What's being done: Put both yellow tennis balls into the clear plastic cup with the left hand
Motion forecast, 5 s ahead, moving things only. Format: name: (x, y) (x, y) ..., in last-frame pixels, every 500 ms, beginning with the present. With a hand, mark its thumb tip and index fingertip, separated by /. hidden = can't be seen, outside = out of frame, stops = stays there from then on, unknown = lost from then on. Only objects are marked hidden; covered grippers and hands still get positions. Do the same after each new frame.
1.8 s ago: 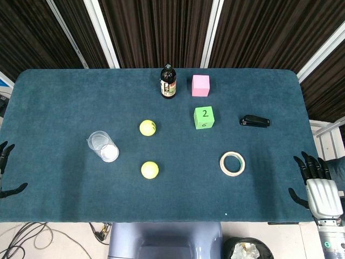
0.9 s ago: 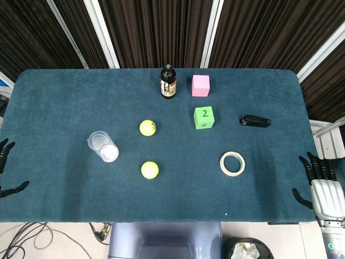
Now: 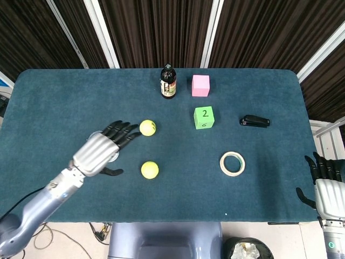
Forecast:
yellow tennis ball: (150, 170) (150, 170) (150, 170) (150, 170) (151, 169) (154, 164) (135, 140) (95, 127) (89, 134) (98, 141) (103, 146)
left robot hand: (123, 171)/(141, 133) (136, 181)/(157, 148) (142, 185)/(162, 156) (144, 186)/(162, 161) (146, 183)/(162, 162) (151, 175)/(163, 156) (133, 152)/(144, 130) (98, 139)/(104, 117) (92, 146)/(99, 125) (95, 152)/(105, 127) (105, 143)/(116, 114)
right robot hand: (297, 188)/(305, 156) (300, 187)/(309, 155) (302, 186)/(311, 154) (303, 185)/(313, 154) (304, 185)/(316, 153) (306, 185)/(318, 153) (303, 185)/(316, 154) (302, 185)/(314, 154) (303, 184)/(316, 153) stops

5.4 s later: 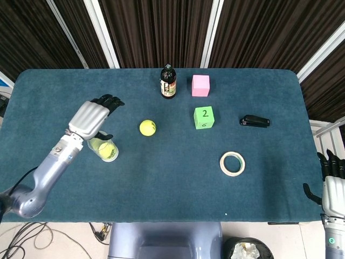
yellow tennis ball: (148, 128) (148, 128) (148, 128) (147, 128) (144, 123) (141, 112) (132, 103) (103, 121) (87, 133) (90, 139) (97, 143)
left robot hand: (113, 136)/(125, 104) (133, 136)/(142, 107) (143, 139)/(152, 112) (149, 140)/(157, 117) (148, 132)/(153, 114) (145, 120)/(149, 102) (135, 113)/(141, 94) (106, 130)/(111, 112) (90, 141)/(96, 124) (92, 147)/(99, 129) (94, 152)/(102, 129)
right robot hand: (305, 183)/(318, 153) (308, 182)/(323, 152) (311, 182)/(326, 152) (313, 182)/(329, 151) stops

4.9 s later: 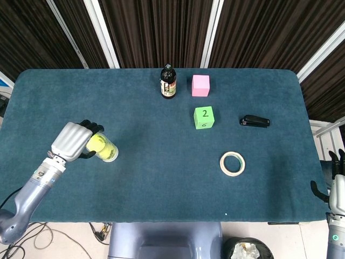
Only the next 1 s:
left robot hand: (95, 152)/(103, 129) (90, 149)/(98, 125) (50, 168)/(51, 135)

